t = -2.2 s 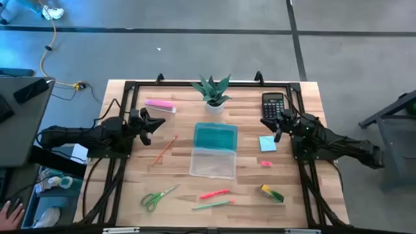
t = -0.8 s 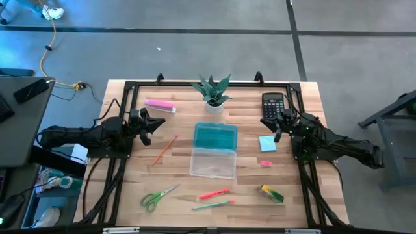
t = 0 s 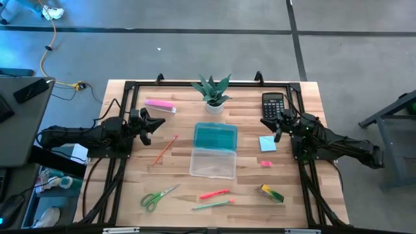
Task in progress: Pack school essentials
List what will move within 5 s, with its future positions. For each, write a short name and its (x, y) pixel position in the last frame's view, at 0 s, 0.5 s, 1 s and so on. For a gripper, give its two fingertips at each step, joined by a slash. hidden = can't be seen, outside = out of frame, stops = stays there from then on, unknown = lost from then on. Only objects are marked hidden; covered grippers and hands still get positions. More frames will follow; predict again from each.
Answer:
robot's right gripper: (260, 120)/(260, 120) (260, 120)/(260, 120) (260, 120)/(260, 120) (260, 120)/(260, 120) (261, 118)/(261, 118) (262, 118)/(262, 118) (272, 127)/(272, 127) (268, 135)/(274, 134) (266, 136)/(279, 135) (262, 141)/(277, 139) (259, 144)/(275, 142)

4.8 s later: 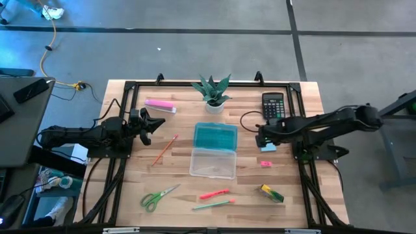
blue sticky note pad: (267, 144) (267, 144) (267, 144) (266, 143) hidden (237, 137) hidden hidden hidden hidden hidden
robot's right gripper: (260, 143)/(275, 141) (259, 145)/(275, 142) (259, 147)/(274, 144) (260, 147)/(271, 144) (251, 143)/(261, 138) (234, 145)/(239, 134) (221, 165)/(223, 152) (222, 176)/(223, 163) (222, 174)/(223, 161) stops

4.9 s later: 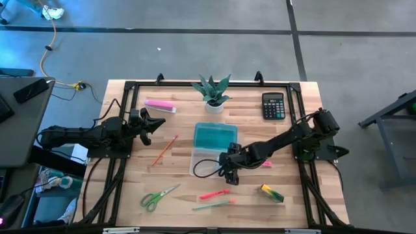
robot's left gripper: (165, 120)/(165, 120) (165, 120)/(165, 120) (165, 120)/(165, 120) (165, 120)/(165, 120) (165, 120)/(165, 120) (164, 116)/(165, 119) (159, 107)/(158, 110) (168, 115)/(170, 119) (170, 122)/(174, 125) (173, 131)/(177, 133) (174, 133)/(179, 135)
robot's right gripper: (223, 174)/(225, 159) (221, 173)/(225, 157) (218, 155)/(226, 141) (227, 132)/(237, 119) (243, 109)/(254, 97) (258, 93)/(270, 82) (262, 96)/(274, 86) (262, 98)/(274, 87) (262, 100)/(273, 90) (259, 102)/(271, 92) (256, 103)/(268, 93)

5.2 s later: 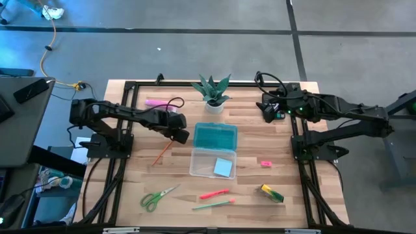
orange pencil: (164, 151) (164, 151) (164, 150) (174, 145) (193, 132) hidden (209, 158) (210, 162) stops
robot's left gripper: (174, 133)/(179, 136) (173, 135)/(177, 137) (174, 135)/(174, 135) (182, 135)/(182, 136) (203, 120)/(203, 121) (221, 128)/(221, 129) (226, 147)/(226, 147) (224, 154)/(224, 154) (224, 152)/(225, 157) (219, 134)/(220, 139) (198, 123)/(201, 127)
robot's right gripper: (256, 103)/(268, 93) (256, 103)/(268, 93) (256, 103)/(268, 92) (256, 103)/(268, 92) (256, 103)/(268, 92) (257, 100)/(270, 90) (258, 97)/(271, 89) (258, 97)/(271, 89) (258, 97)/(271, 89) (253, 106)/(264, 95) (257, 134)/(263, 119)

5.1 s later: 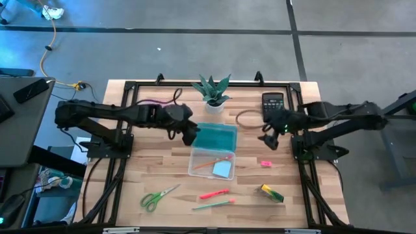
small pink sharpener: (266, 164) (266, 164) hidden hidden hidden hidden hidden hidden hidden hidden (223, 157)
robot's left gripper: (197, 126)/(200, 129) (195, 128)/(198, 131) (195, 127)/(197, 130) (196, 127)/(198, 130) (196, 127)/(198, 130) (196, 127)/(198, 130) (195, 128)/(197, 131) (187, 125)/(190, 128) (180, 124)/(182, 127) (177, 128)/(180, 132) (173, 136)/(175, 140)
robot's right gripper: (258, 139)/(264, 124) (266, 160)/(269, 145) (265, 168)/(267, 152) (266, 171)/(266, 158) (266, 171)/(266, 163) (266, 169)/(266, 163) (266, 168)/(266, 165) (265, 170)/(265, 167) (257, 171)/(258, 169) (240, 163)/(240, 160) (219, 164)/(220, 161)

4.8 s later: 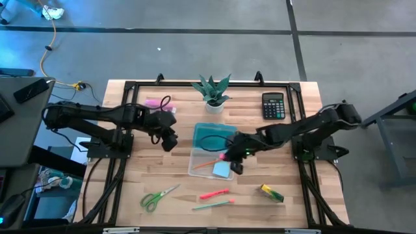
small pink sharpener: (223, 157) hidden hidden hidden (222, 165) stops
robot's left gripper: (175, 133)/(177, 137) (169, 138)/(171, 142) (168, 142)/(170, 146) (166, 142)/(169, 150) (158, 158)/(161, 166) (146, 178)/(150, 184) (144, 192)/(148, 199) (146, 198)/(150, 205) stops
robot's right gripper: (223, 160)/(223, 157) (221, 167)/(222, 165) (222, 164)/(225, 159) (218, 153)/(222, 148) (220, 145)/(224, 140) (220, 144)/(224, 139) (224, 147)/(228, 142) (225, 148)/(229, 143) stops

